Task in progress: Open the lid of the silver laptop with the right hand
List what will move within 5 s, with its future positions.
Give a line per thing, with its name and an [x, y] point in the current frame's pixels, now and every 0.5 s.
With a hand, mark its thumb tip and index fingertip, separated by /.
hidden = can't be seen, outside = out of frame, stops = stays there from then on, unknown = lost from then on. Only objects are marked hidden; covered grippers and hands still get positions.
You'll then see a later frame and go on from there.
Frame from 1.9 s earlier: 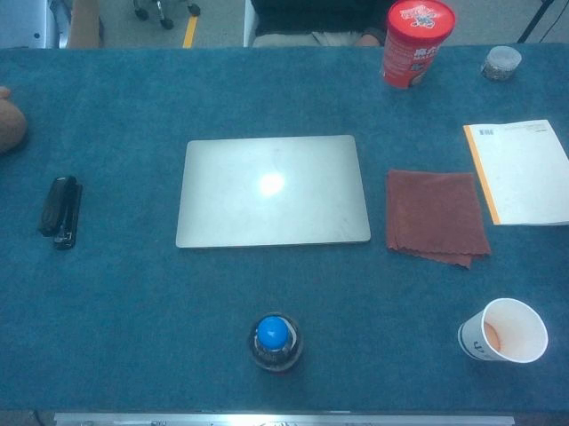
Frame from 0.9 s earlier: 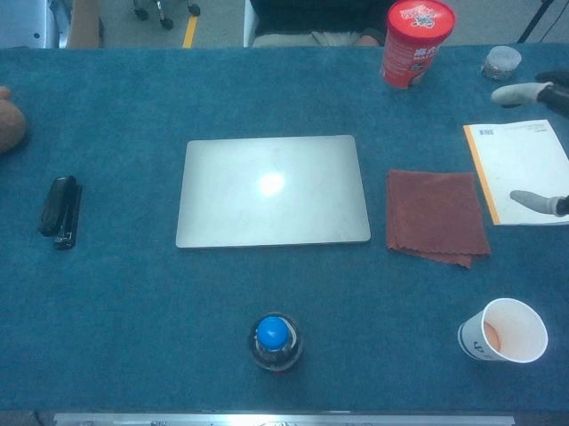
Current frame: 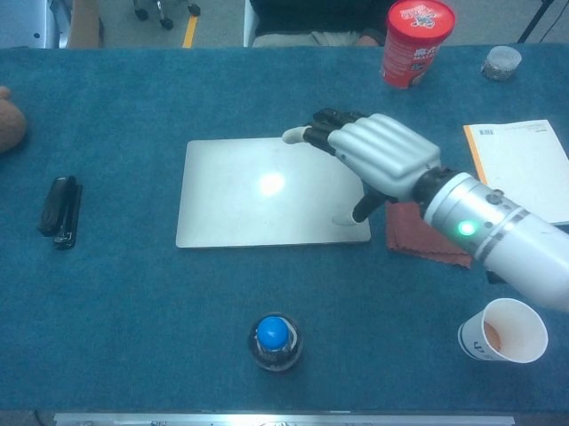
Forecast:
silver laptop: [273, 192] [273, 192] [273, 192] [273, 192] [273, 192] [273, 191] [269, 186] [266, 180] [264, 175] [263, 171] [262, 168]
right robot hand: [333, 219]/[284, 138] [296, 233]/[245, 160] [284, 248]/[233, 180] [279, 249]/[228, 184] [276, 249]/[226, 186] [273, 249]/[224, 187] [266, 237]/[222, 185] [258, 222]/[218, 175] [254, 202]/[211, 153] [252, 186]/[206, 135] [252, 175]/[206, 123]

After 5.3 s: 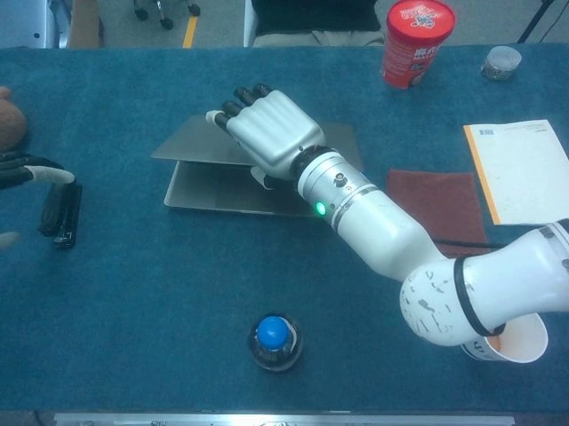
silver laptop: [262, 167] [262, 166] [262, 165] [261, 165] [261, 164] [261, 163] [261, 159] [262, 142] [264, 120] [265, 110] [266, 108]
right robot hand: [252, 170]/[207, 117] [251, 166]/[205, 114] [248, 162]/[203, 111] [247, 158]/[202, 109] [246, 157]/[201, 107] [250, 149]/[207, 98] [264, 124]/[225, 71] [289, 84]/[254, 29] [320, 46]/[290, 0] [347, 20]/[320, 0] [366, 12]/[338, 0]
left robot hand: [18, 236]/[73, 178] [71, 245]/[120, 193] [116, 247]/[162, 200] [140, 244]/[183, 200] [150, 241]/[189, 202] [151, 242]/[188, 205] [150, 243]/[188, 206] [149, 242]/[186, 205] stops

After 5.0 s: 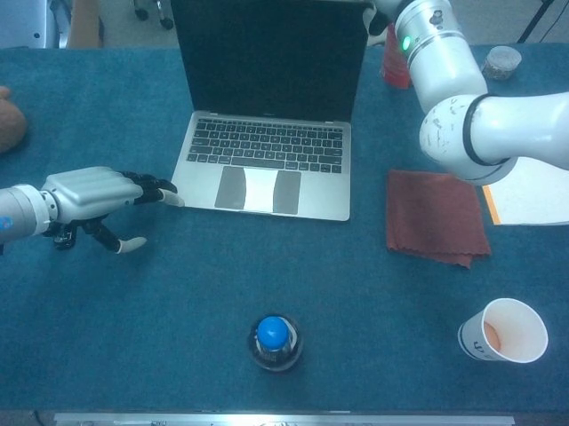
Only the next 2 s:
right robot hand: [366, 12]/[338, 0] [356, 7]/[336, 0] [411, 7]/[396, 0] [501, 57]/[491, 1] [552, 111]/[545, 29]
left robot hand: [146, 240]/[183, 204] [140, 227]/[175, 186] [88, 193]/[128, 142] outside outside

